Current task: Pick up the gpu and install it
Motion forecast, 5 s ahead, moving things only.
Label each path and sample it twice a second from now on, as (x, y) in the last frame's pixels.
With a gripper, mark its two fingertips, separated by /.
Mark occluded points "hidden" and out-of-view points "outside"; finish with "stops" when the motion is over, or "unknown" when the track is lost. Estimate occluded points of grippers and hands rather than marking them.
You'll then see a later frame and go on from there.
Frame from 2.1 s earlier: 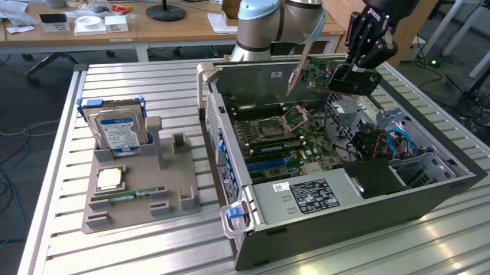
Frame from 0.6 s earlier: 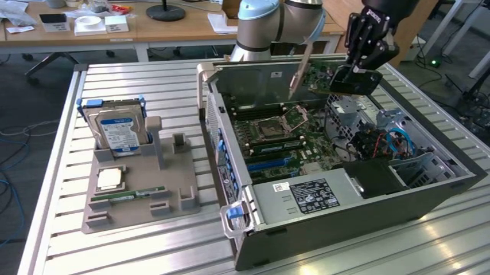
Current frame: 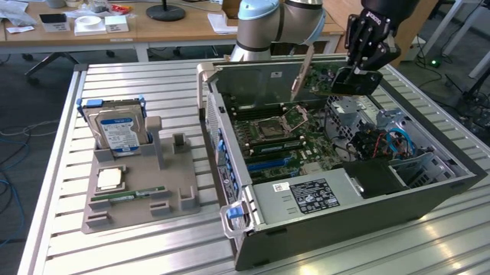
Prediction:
green graphics card with black heatsink: (338, 78) (339, 80) (340, 80) (340, 81) (339, 82) (338, 84) (335, 86) (331, 88) (329, 89) (328, 91) (326, 93)
gripper: (346, 78)/(350, 83) (347, 79)/(351, 84) (348, 80)/(352, 85) (348, 80)/(352, 85) (348, 80)/(352, 86) (346, 82)/(350, 88) (345, 84)/(348, 90) (340, 86)/(344, 91) (339, 86)/(343, 92) (338, 88)/(341, 94) (336, 91)/(339, 96)

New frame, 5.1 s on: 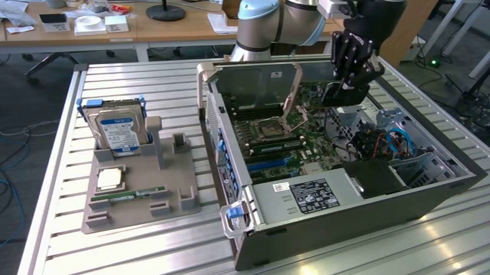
green graphics card with black heatsink: (326, 93) (325, 95) (325, 95) (324, 96) (324, 98) (324, 98) (323, 99) (323, 100) (322, 101) (320, 102) (319, 103)
gripper: (335, 91)/(339, 97) (334, 93)/(337, 99) (334, 93)/(337, 99) (333, 94)/(337, 100) (332, 95)/(336, 101) (332, 96)/(336, 101) (332, 96)/(336, 102) (332, 97)/(335, 103) (331, 97)/(335, 103) (330, 98)/(333, 104) (328, 99)/(331, 105)

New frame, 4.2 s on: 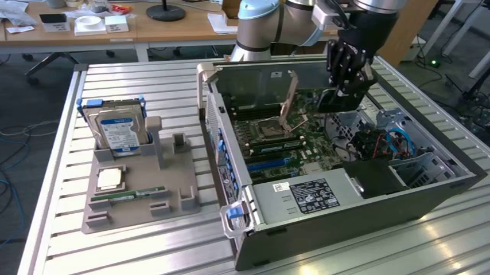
green graphics card with black heatsink: (322, 101) (320, 102) (318, 104) (316, 105) (315, 106) (314, 107) (313, 108) (311, 110) stops
gripper: (331, 98)/(334, 103) (329, 99)/(332, 104) (327, 100)/(331, 105) (325, 102)/(329, 107) (323, 104)/(327, 109) (322, 105)/(325, 111) (321, 106)/(325, 111) (320, 107)/(323, 113) stops

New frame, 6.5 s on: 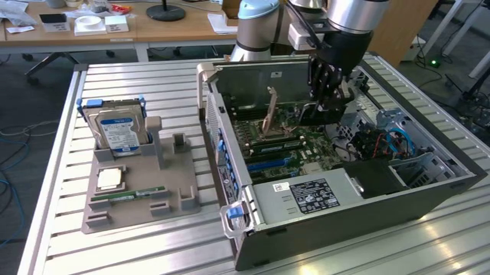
green graphics card with black heatsink: (304, 115) (302, 116) (301, 118) (300, 118) (299, 118) (295, 120) (292, 122) stops
gripper: (313, 111)/(316, 117) (311, 113)/(314, 119) (310, 114)/(313, 120) (310, 114)/(313, 120) (308, 115)/(311, 121) (304, 116)/(307, 122) (300, 119)/(303, 125) stops

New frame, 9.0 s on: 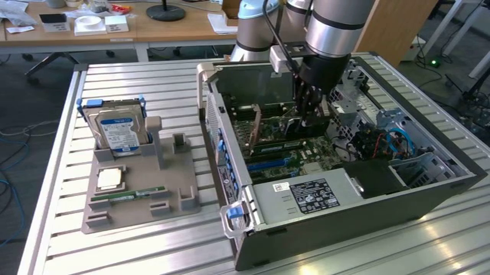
green graphics card with black heatsink: (289, 128) (289, 129) (288, 130) (288, 131) (287, 132) (286, 134) (285, 137) (284, 139) (283, 141) stops
gripper: (298, 126)/(300, 131) (298, 126)/(300, 132) (297, 126)/(300, 132) (296, 128)/(299, 133) (296, 128)/(298, 134) (295, 130)/(298, 136) (294, 132)/(296, 138) (291, 134)/(294, 140) (291, 136)/(294, 142) stops

